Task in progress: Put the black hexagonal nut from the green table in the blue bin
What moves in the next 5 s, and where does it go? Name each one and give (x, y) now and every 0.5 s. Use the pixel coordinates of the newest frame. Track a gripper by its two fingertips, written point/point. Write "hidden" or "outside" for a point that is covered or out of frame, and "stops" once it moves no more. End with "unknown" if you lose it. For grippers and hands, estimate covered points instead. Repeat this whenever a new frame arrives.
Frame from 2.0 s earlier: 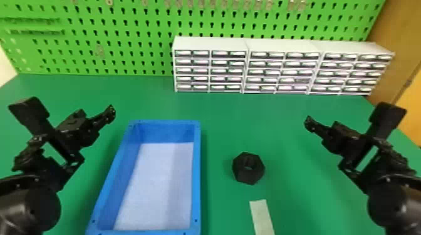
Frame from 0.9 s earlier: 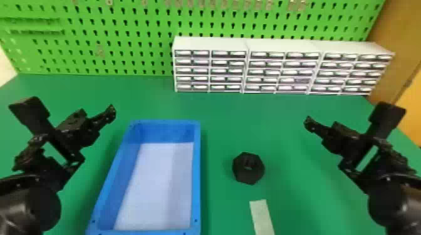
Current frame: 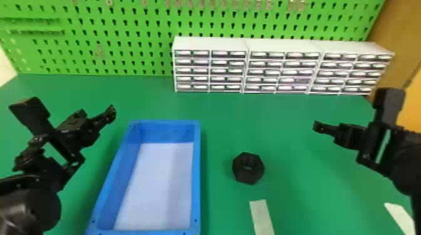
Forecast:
robot's right gripper: (315, 124)/(341, 128) (307, 122)/(334, 122) (288, 121)/(316, 117) (266, 128)/(292, 121) (256, 137)/(281, 129) (262, 143)/(288, 139) (263, 144)/(289, 140) (258, 151)/(284, 147) (258, 155)/(284, 151) (260, 156)/(286, 151) (256, 156)/(281, 151)

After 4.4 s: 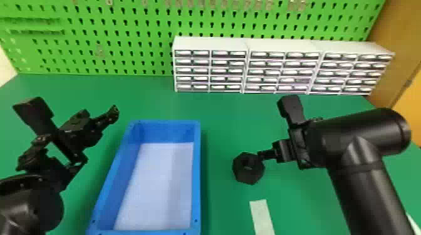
robot's right gripper: (260, 157)/(286, 151) (258, 155)/(283, 150) (255, 157)/(279, 152) (254, 160)/(279, 155) (254, 161)/(278, 155) (253, 161)/(277, 156) (251, 163)/(274, 157) (250, 165)/(273, 159) (250, 169)/(273, 163) (250, 169)/(271, 164) (254, 168)/(263, 166)

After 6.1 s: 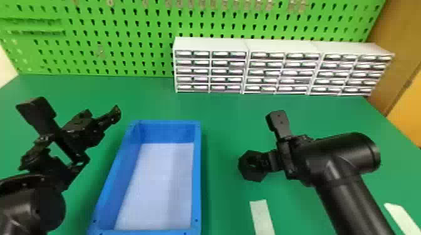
black hexagonal nut: (254, 166) (263, 144) (263, 109) (251, 83) (211, 85) (176, 106) (167, 119) (163, 129) (160, 139) stops
robot's right gripper: (258, 164)/(265, 162) (269, 142)/(275, 140) (269, 103)/(275, 102) (260, 73)/(266, 72) (218, 77)/(224, 76) (179, 99)/(185, 98) (162, 117)/(168, 115) (156, 125)/(162, 122) (152, 131)/(167, 123) (160, 125)/(176, 117) (192, 110)/(208, 104)

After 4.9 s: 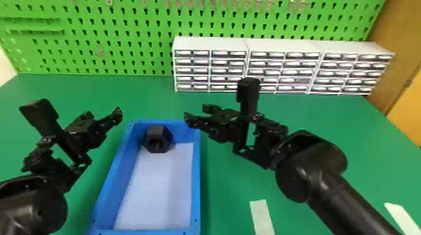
robot's left gripper: (91, 113)/(119, 109) (90, 113)/(118, 109) (89, 113)/(117, 109) (86, 113)/(114, 109) (84, 113)/(112, 109) (83, 111)/(111, 107) (80, 109)/(108, 104) (86, 107)/(114, 103) (88, 106)/(116, 101) (85, 102)/(114, 98) (85, 103)/(114, 99)
robot's right gripper: (185, 113)/(201, 107) (222, 104)/(238, 99) (268, 102)/(286, 101) (315, 109)/(335, 111) (338, 123)/(357, 129) (337, 127)/(355, 133) (333, 127)/(351, 133) (329, 125)/(347, 130) (317, 118)/(335, 122) (313, 113)/(330, 117) (314, 112)/(331, 116)

